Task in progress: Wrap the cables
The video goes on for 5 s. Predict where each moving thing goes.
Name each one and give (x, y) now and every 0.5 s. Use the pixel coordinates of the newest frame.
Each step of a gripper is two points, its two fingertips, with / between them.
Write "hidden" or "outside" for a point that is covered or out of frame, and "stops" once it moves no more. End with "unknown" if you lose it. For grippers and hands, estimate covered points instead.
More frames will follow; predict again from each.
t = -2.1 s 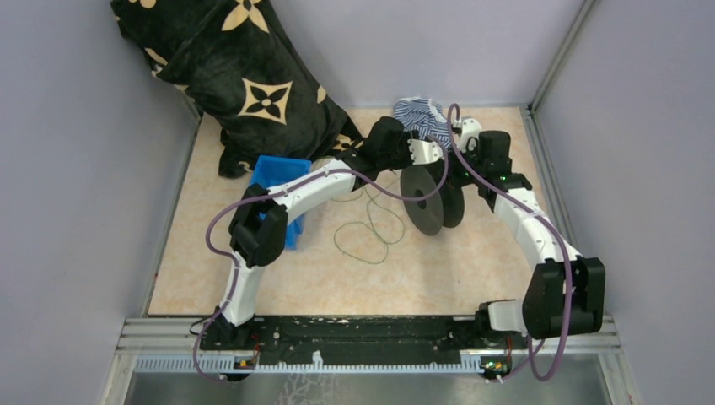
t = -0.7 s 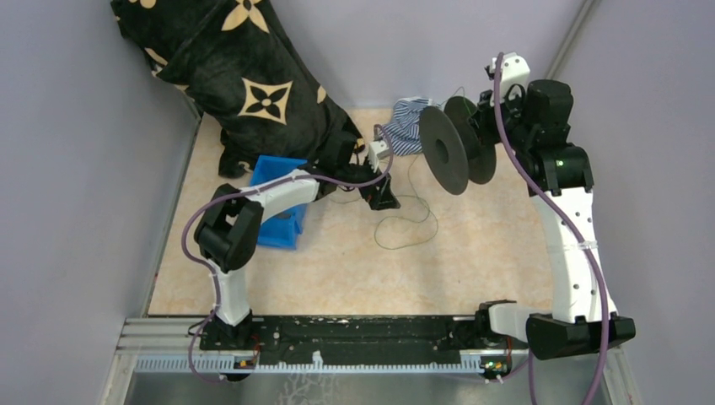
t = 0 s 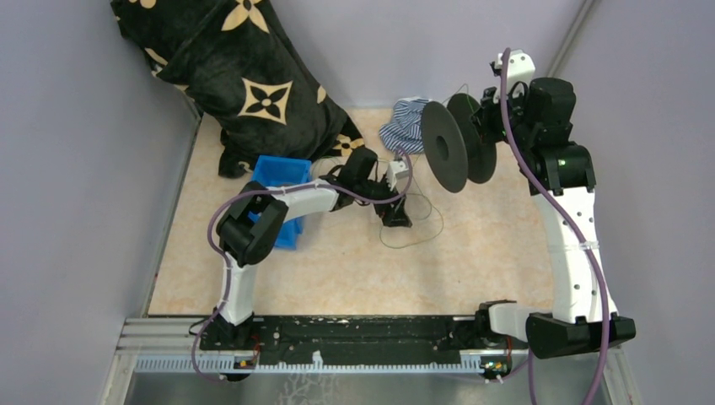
black spool: (459, 142) (453, 151) (452, 151) (455, 149) (457, 142) (453, 138) (453, 129) (460, 110) stops
thin green cable: (403, 208) (399, 208) (398, 208) (399, 208) (402, 208) (403, 208) (405, 201) (410, 189) (412, 181) (406, 179) (404, 178)
robot's left gripper: (403, 205)/(411, 223) (411, 180)/(419, 196) (414, 177)/(422, 185) (415, 192)/(415, 192) (412, 202)/(412, 202) (412, 208)/(412, 208) (408, 203)/(410, 208) (404, 209)/(404, 224) (425, 210)/(422, 231) (434, 210)/(434, 230) (441, 221)/(442, 235)
robot's right gripper: (472, 116)/(473, 115) (465, 124)/(466, 123) (463, 124)/(464, 124) (471, 122)/(472, 122) (472, 117)/(473, 117) (469, 114)/(470, 114) (465, 117)/(466, 117) (482, 83)/(484, 83) stops

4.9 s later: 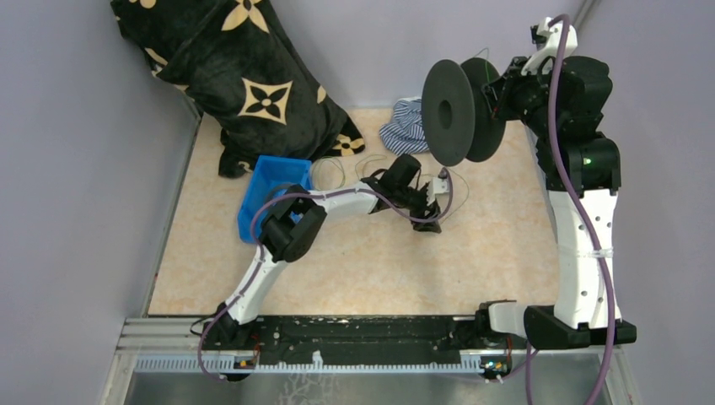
black spool: (464, 111) (465, 111) (470, 115) (467, 131) (466, 146) (463, 162) (458, 177) (452, 189) (439, 198) (433, 183) (435, 155)
thin green cable: (404, 178) (403, 178) (406, 186) (404, 189) (387, 187) (365, 170) (357, 152) (357, 145) (358, 145) (353, 154) (347, 168)
robot's left gripper: (440, 215)/(441, 232) (440, 232)/(440, 232) (415, 237)/(415, 237) (429, 223)/(429, 223) (434, 212)/(434, 212) (392, 137)/(392, 137) (359, 83)/(359, 83) (356, 72)/(356, 72) (354, 69)/(354, 69) (344, 81)/(344, 81) (345, 121)/(345, 121)
robot's right gripper: (487, 85)/(488, 85) (489, 85)/(490, 85) (492, 87)/(493, 87) (482, 110)/(483, 110) (479, 122)/(480, 122) (476, 139)/(477, 139) (469, 153)/(470, 153) (460, 166)/(461, 166) (441, 176)/(442, 175) (438, 161)/(438, 161) (449, 120)/(450, 120)

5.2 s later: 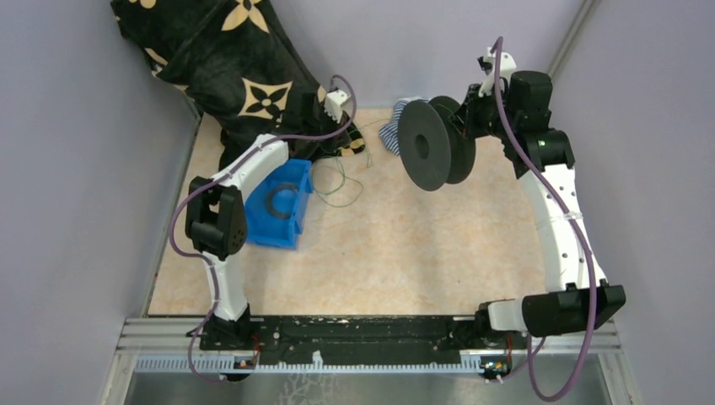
black spool: (437, 143) (440, 130) (452, 123) (459, 131) (464, 145) (462, 160) (456, 173) (449, 184) (448, 183) (450, 173) (451, 163)
thin green cable: (346, 173) (351, 181) (364, 183) (371, 184) (372, 186) (367, 186) (364, 185) (363, 185) (365, 186) stops
robot's left gripper: (351, 141)/(351, 141) (386, 177)/(386, 177) (404, 202)/(404, 202) (426, 209)/(426, 209) (434, 194)/(434, 194) (441, 169)/(441, 169) (433, 149)/(433, 149) (425, 145)/(425, 145) (411, 149)/(413, 153) (392, 144)/(401, 164) (389, 172)/(395, 194)
robot's right gripper: (452, 116)/(452, 116) (459, 106)/(460, 106) (472, 102)/(473, 102) (479, 108)/(480, 108) (482, 123)/(482, 123) (477, 139)/(478, 139) (469, 155)/(470, 155) (460, 162)/(461, 161) (458, 158)/(459, 157) (462, 148)/(462, 147) (465, 135)/(466, 135)

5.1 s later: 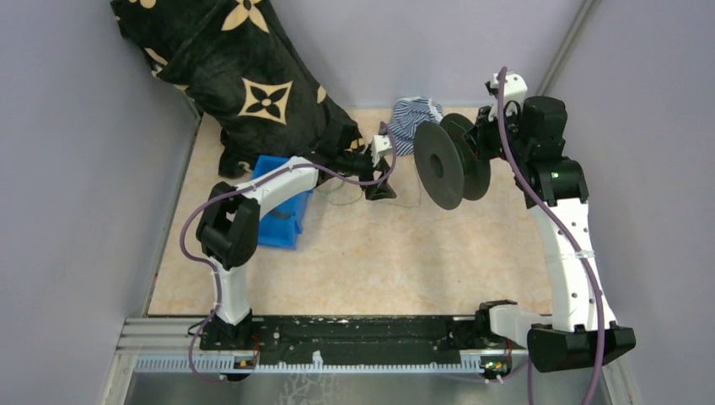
black spool: (451, 161) (450, 146) (449, 146) (451, 144) (453, 139) (455, 134) (458, 133) (461, 136) (464, 149) (465, 169) (461, 185)
thin green cable: (371, 188) (364, 186) (365, 186) (367, 186) (371, 187) (372, 187) (373, 186) (378, 190) (384, 201) (375, 199) (365, 193)
robot's left gripper: (391, 173)/(396, 195) (399, 186)/(401, 205) (404, 196)/(404, 208) (402, 212)/(402, 214) (399, 217)/(399, 217) (397, 218)/(397, 218) (396, 216)/(396, 216) (410, 242)/(410, 242) (437, 232)/(437, 232) (454, 198)/(454, 198) (438, 150)/(438, 150)
robot's right gripper: (465, 134)/(466, 134) (466, 117)/(467, 116) (465, 117)/(466, 117) (465, 116)/(466, 116) (470, 111)/(471, 110) (473, 106)/(474, 106) (474, 108)/(474, 107) (480, 109)/(481, 109) (481, 128)/(482, 128) (479, 148)/(480, 148) (474, 162)/(475, 162)

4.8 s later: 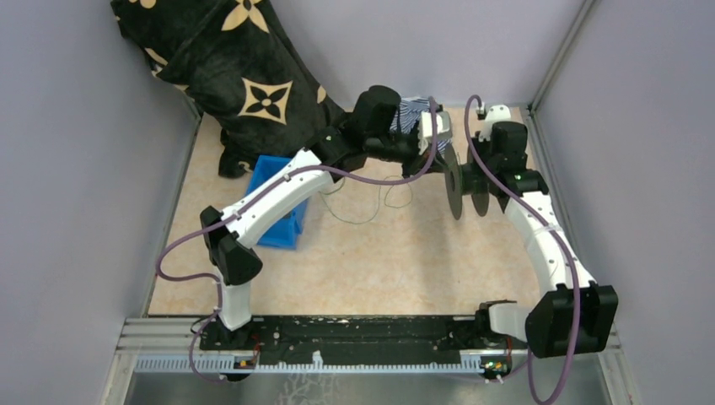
black spool: (466, 180) (455, 191) (448, 186) (447, 175) (450, 164) (453, 153) (455, 148) (456, 143) (455, 136) (451, 125) (455, 125)
robot's left gripper: (447, 169)/(447, 169) (424, 136)/(424, 136) (406, 144)/(406, 144) (406, 167)/(406, 167) (398, 178)/(401, 189) (380, 168)/(384, 189) (379, 175)/(383, 191) (378, 182)/(378, 185) (377, 187)/(377, 187) (384, 199)/(384, 199) (406, 223)/(406, 223)
robot's right gripper: (478, 157)/(479, 157) (465, 172)/(466, 171) (457, 162)/(458, 161) (460, 143)/(461, 143) (465, 133)/(466, 133) (469, 127)/(470, 127) (471, 119)/(472, 119) (473, 118)/(474, 118) (473, 107)/(473, 107) (472, 97)/(473, 97) (476, 102)/(477, 102)

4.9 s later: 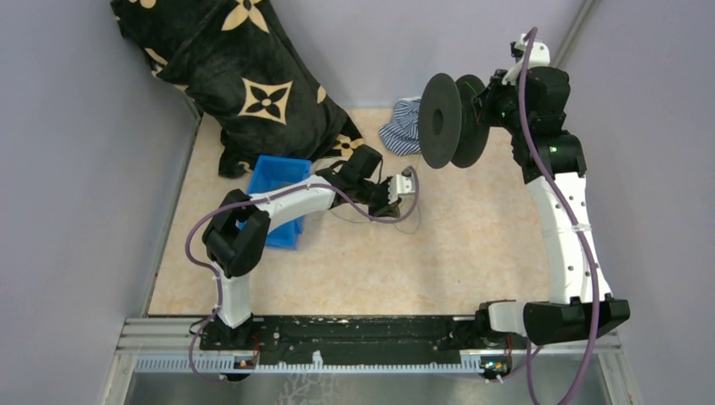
black spool: (454, 121) (460, 138) (462, 160) (469, 171) (461, 181) (453, 188) (450, 189) (448, 186) (447, 181) (443, 178) (441, 177)
thin green cable: (375, 201) (389, 208) (390, 207) (385, 203) (378, 199) (372, 196) (366, 196) (363, 192) (363, 185) (365, 182) (368, 180)
robot's left gripper: (399, 216)/(399, 216) (425, 220)/(425, 220) (433, 198)/(433, 198) (429, 182)/(429, 182) (428, 167)/(428, 167) (419, 155)/(419, 155) (410, 162)/(410, 162) (384, 160)/(393, 179) (377, 162)/(387, 187) (383, 173)/(388, 197) (376, 179)/(381, 205)
robot's right gripper: (475, 98)/(476, 98) (479, 116)/(480, 116) (477, 139)/(477, 138) (482, 150)/(483, 150) (472, 158)/(473, 157) (459, 165)/(460, 165) (456, 168)/(456, 168) (462, 159)/(463, 159) (460, 155)/(461, 154) (452, 151)/(453, 151) (451, 146)/(452, 146)

